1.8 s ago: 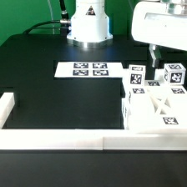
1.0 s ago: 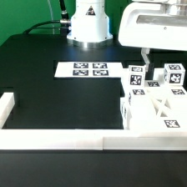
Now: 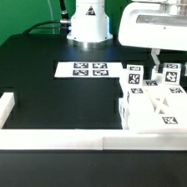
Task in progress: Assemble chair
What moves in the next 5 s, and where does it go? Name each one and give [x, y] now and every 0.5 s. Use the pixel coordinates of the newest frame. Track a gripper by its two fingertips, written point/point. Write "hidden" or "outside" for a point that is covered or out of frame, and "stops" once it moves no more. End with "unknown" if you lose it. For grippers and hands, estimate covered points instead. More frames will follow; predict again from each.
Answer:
white tagged chair nut: [172, 74] [172, 74] [172, 74] [174, 74] stops
gripper: [164, 72]/[180, 74] [164, 71]/[179, 74] [165, 71]/[179, 75] [168, 71]/[178, 75] [171, 71]/[177, 75] [173, 70]/[177, 75] [171, 68]/outside [167, 69]/outside [162, 71]/outside [159, 73]/outside [164, 74]/[183, 75]

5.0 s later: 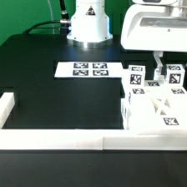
gripper: [164, 74]/[183, 75] [166, 73]/[181, 75] [166, 73]/[181, 76] [168, 72]/[181, 76] [171, 72]/[180, 77] [176, 72]/[180, 77] [174, 70]/[182, 79] [163, 70]/[185, 80] [157, 71]/outside [154, 73]/outside [155, 72]/outside

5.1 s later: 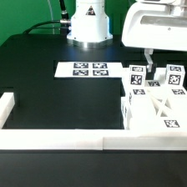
gripper: [156, 71]/outside [154, 71]/outside [160, 72]/[183, 74] [164, 72]/[180, 75] [164, 72]/[179, 75] [166, 71]/[177, 76] [169, 71]/[176, 75] [173, 71]/[175, 75] [177, 70]/[177, 75] [178, 70]/[179, 75] [173, 68]/[183, 78]

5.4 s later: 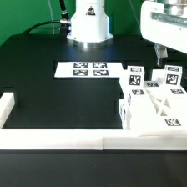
gripper: [166, 67]/outside [159, 68]/outside [158, 68]/outside [158, 69]/outside [167, 70]/[183, 72] [168, 69]/[183, 73] [169, 69]/[182, 74] [172, 69]/[181, 74] [175, 69]/[179, 74] [177, 69]/[179, 73] [177, 69]/[179, 74]

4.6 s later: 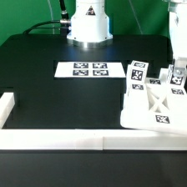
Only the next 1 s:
white tagged chair nut: [176, 76] [174, 76] [172, 75]
gripper: [177, 69]/[179, 73] [177, 68]/[180, 75] [167, 66]/[185, 77]

